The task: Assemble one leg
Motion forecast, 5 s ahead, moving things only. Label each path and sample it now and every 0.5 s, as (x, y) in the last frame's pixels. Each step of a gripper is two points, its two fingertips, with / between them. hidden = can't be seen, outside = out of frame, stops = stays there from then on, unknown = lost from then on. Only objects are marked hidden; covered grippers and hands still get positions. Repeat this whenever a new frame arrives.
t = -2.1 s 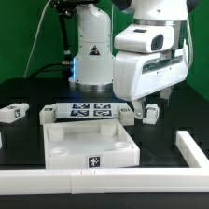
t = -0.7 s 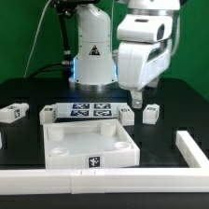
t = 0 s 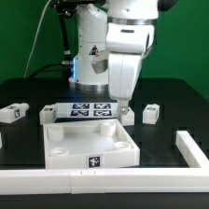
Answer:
white square tabletop: (90, 144) (90, 144) (90, 144) (90, 144) (90, 144) (91, 145) (100, 146) (132, 148) (147, 153) stops
robot gripper: (123, 115)/(127, 103) (104, 122)/(104, 110) (100, 126)/(99, 113) (93, 136)/(91, 121) (92, 133)/(91, 127) (94, 131)/(94, 128) (105, 132)/(104, 129) (135, 134)/(134, 130) (148, 139)/(147, 135) (148, 142)/(145, 132) (147, 142)/(144, 127)

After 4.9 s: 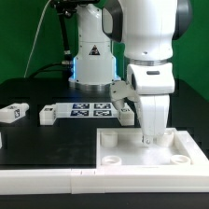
robot gripper: (148, 145)/(144, 130) (144, 131)/(145, 117) (141, 117)/(147, 105) (137, 108)/(150, 99) (133, 106)/(158, 102) (128, 104)/(165, 104) (131, 104)/(166, 107) (130, 103)/(165, 106) (131, 102)/(165, 103) (133, 105)/(167, 107) (135, 109)/(168, 111)

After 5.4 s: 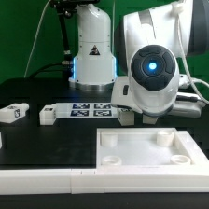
white table leg with tags: (151, 114) (153, 114) (153, 114) (152, 91) (158, 94) (161, 96) (163, 97) (163, 92) (166, 92) (170, 99) (176, 107)
robot gripper: (136, 112)/(169, 114) (147, 112)/(159, 114) (147, 112)/(159, 114) (146, 88)/(158, 90) (151, 91)/(166, 92) (152, 90)/(168, 89) (154, 90)/(171, 89) (154, 85)/(172, 83) (156, 85)/(174, 82) (160, 91)/(179, 87) (165, 98)/(185, 93)

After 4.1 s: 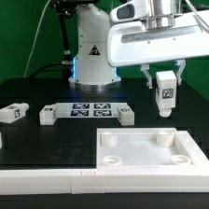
white table leg with tags: (166, 93) (172, 100) (177, 108) (182, 116) (184, 120) (185, 125) (186, 130) (184, 138) (183, 140) stops
robot gripper: (156, 85)/(175, 82) (161, 92)/(180, 88) (165, 99)/(186, 94) (170, 106)/(191, 101) (172, 110)/(192, 105) (173, 115)/(194, 109) (173, 120)/(194, 115) (172, 128)/(192, 123) (171, 130)/(191, 125) (165, 132)/(197, 125) (161, 125)/(201, 118)

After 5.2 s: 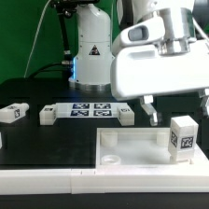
robot gripper: (161, 120)/(201, 113) (161, 125)/(200, 116) (161, 129)/(200, 119) (161, 133)/(201, 122) (161, 136)/(201, 125) (166, 137)/(197, 128) (173, 135)/(193, 131) (172, 135)/(193, 133) (170, 133)/(192, 136) (169, 132)/(196, 136) (166, 129)/(206, 139)

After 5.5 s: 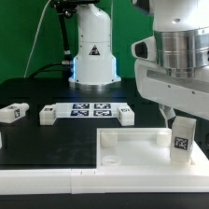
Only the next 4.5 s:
robot gripper: (172, 126)/(204, 141) (170, 129)/(207, 138) (171, 129)/(203, 137) (172, 129)/(196, 136) (173, 129)/(192, 137) (175, 127)/(193, 141) (171, 126)/(200, 144) (166, 130)/(203, 139) (161, 136)/(204, 134) (170, 135)/(198, 134)

